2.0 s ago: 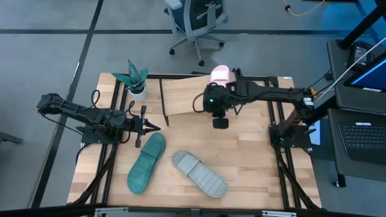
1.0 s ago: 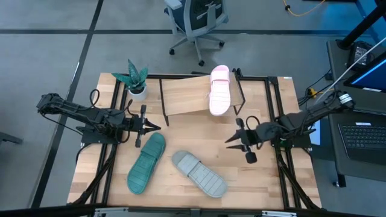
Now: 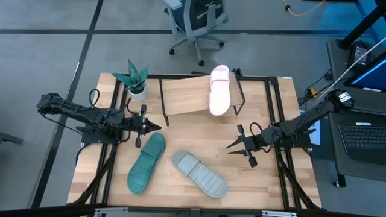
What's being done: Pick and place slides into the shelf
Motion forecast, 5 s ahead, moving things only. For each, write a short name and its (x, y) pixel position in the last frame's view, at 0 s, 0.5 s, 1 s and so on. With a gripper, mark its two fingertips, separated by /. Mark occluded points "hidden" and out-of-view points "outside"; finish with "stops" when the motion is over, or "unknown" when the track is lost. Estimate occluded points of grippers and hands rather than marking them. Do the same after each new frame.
robot's right gripper: (228, 153)/(226, 148) (213, 157)/(212, 152) (198, 157)/(197, 152) (195, 160)/(192, 148) (198, 164)/(194, 151) (199, 168)/(196, 156) (198, 171)/(195, 159) (197, 174)/(194, 162) (194, 173)/(190, 162) (195, 173)/(191, 162) (193, 168)/(190, 158)

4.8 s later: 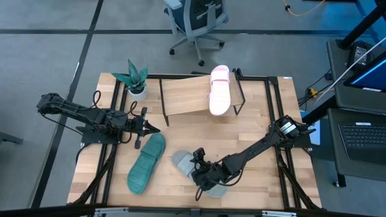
gray slide sandal: (200, 174) (200, 174) (200, 174) (200, 174) (200, 174) (200, 174) (200, 173) (201, 172) (201, 166) (199, 145) (194, 117)
robot's right gripper: (194, 171)/(191, 160) (193, 168)/(190, 157) (193, 170)/(190, 159) (192, 167)/(188, 157) (191, 167)/(189, 158) (191, 164)/(190, 161) (190, 164)/(190, 164) (193, 164)/(192, 164) (194, 155)/(194, 154) (193, 132)/(193, 131) (191, 104)/(191, 103)

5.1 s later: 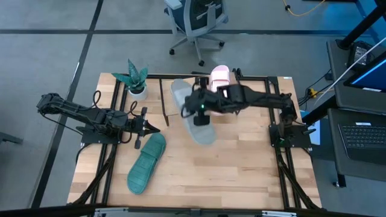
gray slide sandal: (193, 112) (191, 97) (190, 97) (192, 97) (197, 98) (201, 99) stops
robot's right gripper: (190, 98)/(190, 98) (188, 82)/(188, 81) (189, 80)/(189, 80) (191, 82)/(192, 81) (200, 84)/(200, 83) (205, 86)/(205, 86) (206, 84)/(206, 83) (204, 82)/(204, 82) stops

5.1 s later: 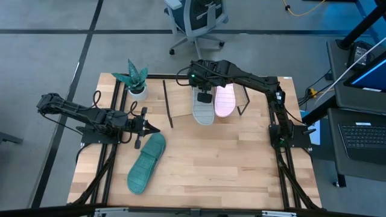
robot's left gripper: (160, 131)/(160, 131) (160, 131)/(160, 131) (160, 131)/(160, 131) (160, 131)/(160, 131) (160, 131)/(160, 131) (160, 131)/(160, 131) (160, 131)/(160, 131) (161, 131)/(161, 131) (161, 129)/(161, 129) (159, 121)/(159, 121) (160, 132)/(160, 132)
robot's right gripper: (202, 84)/(202, 81) (200, 88)/(201, 85) (201, 86)/(202, 83) (201, 88)/(202, 82) (203, 90)/(204, 83) (204, 104)/(205, 97) (198, 138)/(197, 131) (214, 148)/(213, 141) (229, 149)/(228, 141) stops

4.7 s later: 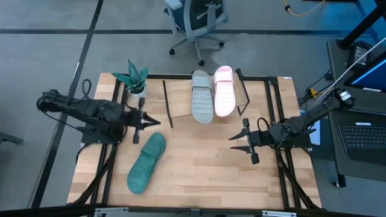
robot's left gripper: (161, 123)/(161, 123) (156, 136)/(156, 136) (154, 148)/(154, 148) (156, 148)/(156, 148) (156, 148)/(156, 148) (157, 144)/(157, 146) (153, 143)/(153, 153) (150, 150)/(148, 161) (149, 147)/(148, 156) (150, 149)/(149, 159) (151, 151)/(150, 161)

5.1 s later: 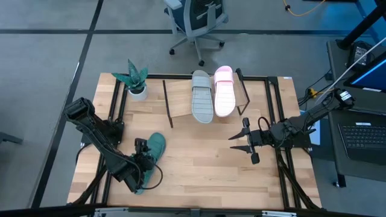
green slide sandal: (146, 163) (146, 163) (146, 163) (146, 163) (146, 163) (148, 164) (154, 165) (163, 155) (171, 132) (178, 109) (178, 101)
robot's left gripper: (151, 150)/(150, 159) (149, 145)/(149, 154) (150, 144)/(150, 153) (150, 145)/(150, 152) (149, 148)/(149, 150) (150, 151)/(150, 151) (156, 152)/(156, 152) (166, 140)/(166, 140) (175, 111)/(175, 111) (175, 93)/(175, 93) (175, 85)/(175, 86)

